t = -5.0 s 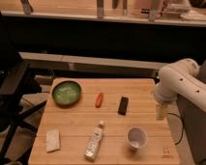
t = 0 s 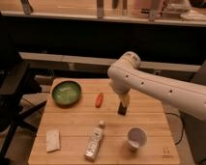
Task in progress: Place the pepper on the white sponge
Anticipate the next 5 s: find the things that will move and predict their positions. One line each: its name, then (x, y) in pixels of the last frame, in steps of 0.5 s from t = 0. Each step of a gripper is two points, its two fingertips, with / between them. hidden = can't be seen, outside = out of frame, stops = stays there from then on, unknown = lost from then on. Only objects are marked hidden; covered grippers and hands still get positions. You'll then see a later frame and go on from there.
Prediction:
robot's right gripper: (125, 104)/(111, 86) (120, 103)/(106, 86) (118, 102)/(103, 86) (115, 100)/(100, 85) (114, 100)/(98, 85) (113, 99)/(97, 86) (111, 100)/(96, 87) (110, 100)/(94, 89) (109, 103)/(93, 92) (109, 103)/(93, 94) (109, 105)/(94, 95)

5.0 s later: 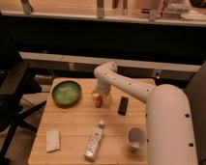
red pepper: (99, 100) (101, 100) (102, 99) (104, 98) (105, 98) (107, 97) (108, 96) (110, 96) (112, 95) (113, 95) (115, 94)
robot's right gripper: (109, 105)/(94, 95) (109, 105)/(94, 96) (108, 106)/(93, 97) (107, 106)/(91, 97) (104, 105)/(93, 99) (101, 102)/(97, 100) (102, 101)/(100, 100) (104, 100)/(103, 99) (108, 99)/(107, 98) (112, 97)/(111, 97) (116, 96)/(115, 95)

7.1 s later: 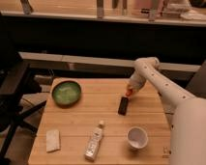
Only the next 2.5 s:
red pepper: (130, 91) (132, 91) (134, 90) (135, 90) (132, 90) (118, 92)
robot's right gripper: (132, 93)/(130, 92) (133, 93)/(132, 92) (135, 92)/(133, 91) (136, 92)/(135, 91) (134, 92)/(133, 91) (118, 94)/(117, 93)

